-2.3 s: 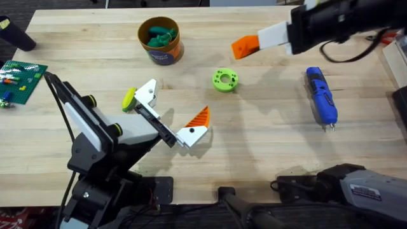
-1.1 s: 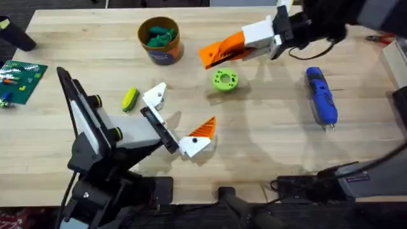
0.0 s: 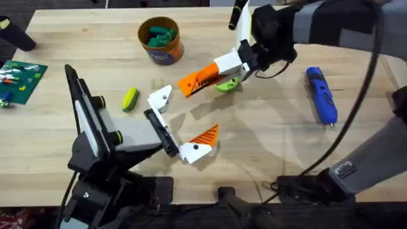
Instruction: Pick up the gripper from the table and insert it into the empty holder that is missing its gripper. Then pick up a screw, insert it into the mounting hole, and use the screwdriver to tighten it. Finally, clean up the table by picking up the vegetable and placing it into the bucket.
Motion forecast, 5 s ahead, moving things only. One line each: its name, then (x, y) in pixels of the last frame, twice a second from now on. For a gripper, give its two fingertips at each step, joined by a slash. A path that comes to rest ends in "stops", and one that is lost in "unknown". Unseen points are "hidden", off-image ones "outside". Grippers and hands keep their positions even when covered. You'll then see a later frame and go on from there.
orange gripper finger: (192, 83) (189, 84) (185, 89) (184, 88) (182, 87) (178, 90) (173, 94) (166, 94) (164, 92) (170, 93) (176, 96)
left gripper: (170, 85)/(218, 124) (170, 85)/(218, 124) (170, 85)/(218, 123) (169, 84)/(217, 121) (167, 83)/(216, 120) (167, 83)/(216, 120) (178, 84)/(216, 119) (187, 83)/(214, 115) (185, 81)/(212, 113) (191, 83)/(214, 117) (197, 88)/(218, 124)
right gripper: (195, 80)/(197, 85) (192, 80)/(195, 85) (189, 85)/(191, 89) (187, 84)/(190, 88) (186, 83)/(189, 88) (180, 85)/(183, 90) (171, 88)/(175, 94) (164, 89)/(168, 94) (161, 87)/(166, 92) (160, 81)/(169, 94) (166, 81)/(179, 96)

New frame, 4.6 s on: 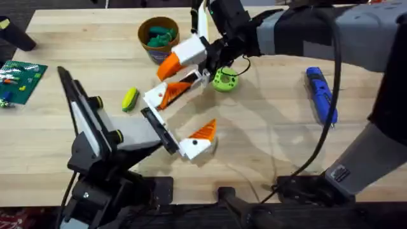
left gripper: (192, 83)/(215, 118) (198, 90)/(219, 125) (198, 90)/(219, 125) (198, 90)/(219, 126) (195, 88)/(218, 123) (194, 89)/(217, 121) (192, 89)/(216, 120) (188, 85)/(214, 116) (187, 88)/(212, 113) (192, 92)/(215, 118) (196, 96)/(217, 122)
right gripper: (160, 80)/(170, 94) (168, 81)/(181, 97) (184, 75)/(193, 91) (185, 86)/(189, 90) (183, 85)/(187, 89) (181, 84)/(185, 89) (178, 84)/(183, 90) (174, 81)/(180, 88) (173, 83)/(179, 89) (188, 83)/(197, 90) (204, 83)/(215, 91)

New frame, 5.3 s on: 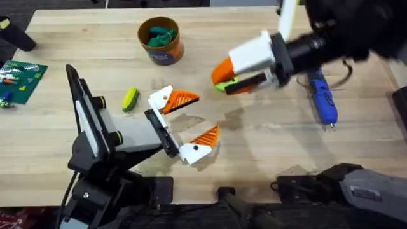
left gripper: (199, 98)/(219, 125) (199, 98)/(219, 125) (199, 98)/(219, 125) (198, 98)/(219, 125) (198, 98)/(219, 125) (196, 97)/(217, 123) (198, 94)/(220, 128) (200, 93)/(220, 128) (196, 92)/(217, 124) (194, 91)/(216, 121) (198, 94)/(220, 128)
right gripper: (213, 83)/(226, 91) (206, 90)/(214, 99) (198, 96)/(203, 107) (193, 98)/(196, 107) (190, 96)/(193, 101) (188, 94)/(190, 99) (189, 91)/(191, 95) (189, 90)/(191, 95) (185, 89)/(187, 94) (182, 88)/(185, 94) (180, 90)/(185, 97)

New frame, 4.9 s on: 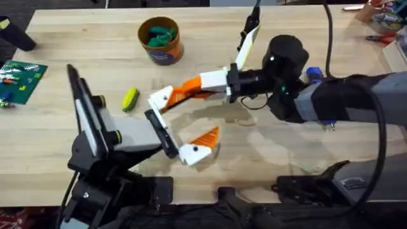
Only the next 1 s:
left gripper: (196, 93)/(219, 126) (203, 99)/(222, 134) (202, 99)/(222, 134)
right gripper: (181, 90)/(184, 96) (177, 89)/(186, 101) (196, 83)/(203, 100)

